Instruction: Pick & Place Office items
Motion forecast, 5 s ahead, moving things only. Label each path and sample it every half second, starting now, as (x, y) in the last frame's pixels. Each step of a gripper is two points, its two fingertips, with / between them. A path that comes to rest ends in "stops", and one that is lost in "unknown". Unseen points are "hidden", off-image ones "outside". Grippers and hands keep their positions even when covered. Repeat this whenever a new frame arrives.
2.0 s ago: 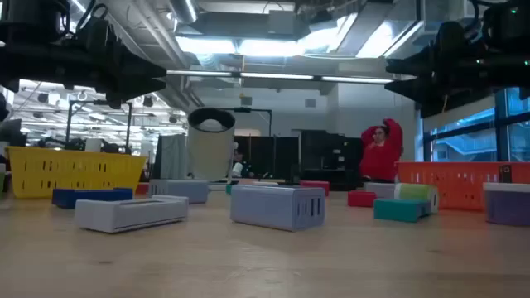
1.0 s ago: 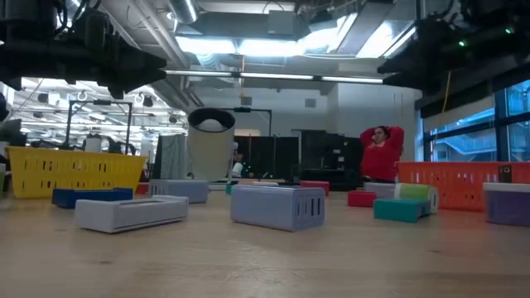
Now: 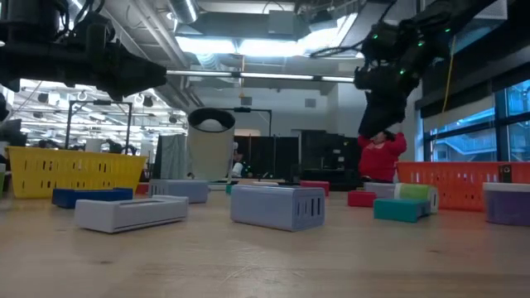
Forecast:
small lavender box: (380, 190) (380, 190) (380, 190) (380, 190) (380, 190) (380, 190) (370, 158) (388, 88) (398, 69) (404, 69) (416, 84)
robot's left gripper: (168, 83)/(168, 75) (166, 93)/(167, 86) (167, 94)/(166, 87) (167, 94)/(166, 87) (167, 94)/(166, 86) (167, 94)/(166, 86) (168, 85)/(167, 78) (168, 71)/(168, 64) (168, 60)/(167, 51) stops
robot's right gripper: (360, 130)/(365, 135) (386, 167)/(390, 169) (389, 177)/(388, 173) (371, 177)/(372, 176) (376, 194)/(375, 191) (376, 193)/(375, 191) (348, 155)/(351, 156) (367, 53)/(374, 63) (390, 64)/(393, 79) (393, 52)/(393, 70) (405, 64)/(403, 82)

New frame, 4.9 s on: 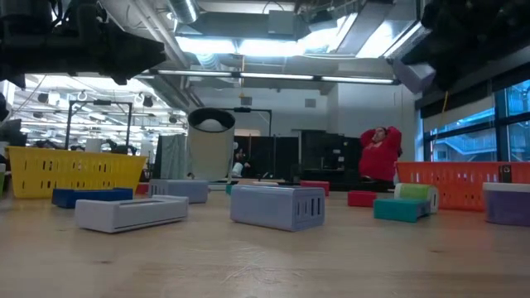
small lavender box: (413, 74) (423, 113) (436, 142) hidden hidden hidden hidden hidden hidden hidden hidden
robot's left gripper: (168, 59)/(166, 49) (168, 59)/(166, 50) (168, 59)/(166, 50) (168, 59)/(166, 50) (168, 59)/(166, 50) (168, 59)/(166, 49) (168, 54)/(165, 43) (176, 53)/(174, 39) (186, 74)/(187, 61) stops
robot's right gripper: (406, 56)/(402, 73) (407, 102)/(408, 118) (429, 135)/(431, 147) (438, 174)/(440, 179) (438, 186)/(441, 189) (417, 162)/(422, 164) (398, 54)/(401, 72) (423, 29)/(410, 60) (426, 36)/(415, 66) (405, 57)/(404, 71) (397, 87)/(374, 101)

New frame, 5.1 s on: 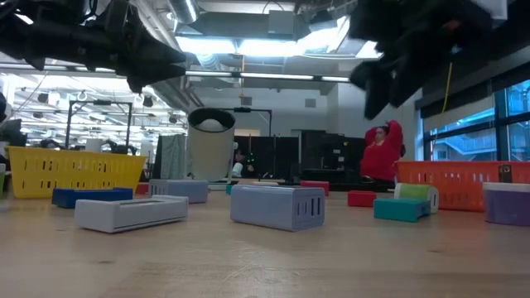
flat red box: (362, 199) (362, 199) (362, 199) (362, 199) (362, 199) (362, 199) (362, 199) (357, 192) (316, 148) (303, 59) (313, 21)
robot's left gripper: (187, 72)/(187, 60) (187, 72)/(187, 61) (186, 75)/(184, 61) (186, 76)/(185, 62) (186, 76)/(185, 62) (186, 76)/(185, 62) (186, 75)/(185, 61) (187, 74)/(185, 61) (188, 69)/(188, 55) (187, 69)/(188, 57) (193, 42)/(192, 27)
robot's right gripper: (391, 99)/(366, 112) (370, 147)/(345, 146) (372, 171)/(346, 169) (369, 174)/(343, 173) (377, 180)/(339, 174) (383, 188)/(344, 183) (383, 204)/(346, 199) (374, 201)/(353, 198) (287, 125)/(278, 127) (270, 40)/(273, 43) outside

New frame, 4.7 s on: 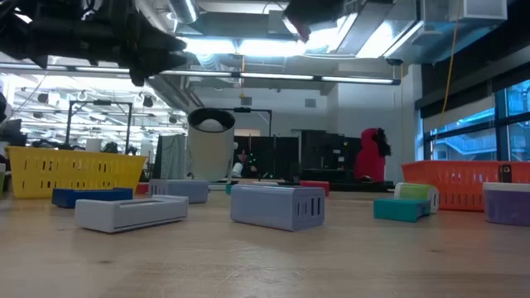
flat red box: (298, 23) (323, 20) (343, 16) (338, 15) (334, 13) (335, 10) (335, 9) (332, 10) (327, 10) (321, 10) (320, 11)
robot's left gripper: (188, 58)/(188, 44) (200, 47)/(200, 32) (242, 48)/(243, 32) (272, 45)/(275, 25) (310, 39)/(314, 15) (326, 23)/outside (324, 32)/(331, 6) (326, 27)/outside (324, 26)/outside (326, 20)/outside (327, 22)/(331, 3)
robot's right gripper: (289, 2)/(292, 9) outside outside outside outside outside outside outside outside outside outside

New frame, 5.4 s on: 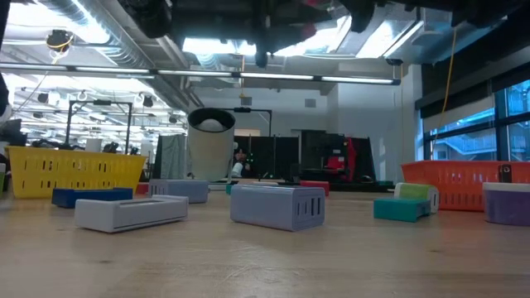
flat red box: (309, 11) (261, 4) hidden hidden hidden (98, 124) (93, 146) hidden hidden hidden hidden
robot's left gripper: (314, 28)/(317, 11) (218, 5)/outside (165, 12)/outside (152, 60)/(152, 44) (114, 106)/(120, 89) (88, 146)/(101, 133) (84, 172)/(99, 164) (97, 176)/(115, 165) (130, 153)/(145, 136) (175, 50)/(182, 37) (182, 84)/(186, 70)
robot's right gripper: outside outside outside/(392, 2) (419, 53)/(410, 70) (419, 30)/(407, 52) (421, 30)/(407, 51) (423, 28)/(408, 50) (423, 28)/(408, 50) (424, 29)/(409, 50) (413, 33)/(406, 53) (420, 43)/(414, 61)

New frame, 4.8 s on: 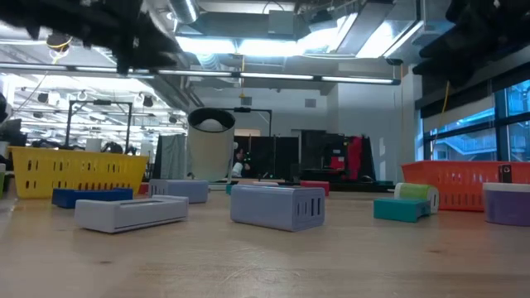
lavender slotted box: (178, 191) (178, 191) (178, 191) (178, 191) (178, 191) (178, 191) (178, 191) (178, 191) (178, 191) (186, 177) (253, 97)
robot's left gripper: (178, 67)/(184, 54) (192, 83)/(195, 68) (187, 119)/(193, 102) (181, 119)/(197, 99) (165, 147)/(185, 138) (176, 159)/(196, 153) (168, 182)/(189, 178) (173, 191)/(191, 190) (174, 192)/(190, 193) (171, 197)/(184, 198) (256, 108)/(267, 84)
robot's right gripper: (422, 47)/(416, 64) (416, 48)/(413, 65) (416, 47)/(414, 65) (419, 54)/(417, 71) (423, 59)/(420, 76) (426, 56)/(421, 73) (430, 51)/(422, 69) (431, 50)/(423, 68) (431, 49)/(423, 68) (431, 49)/(423, 68) (419, 21)/(410, 39)

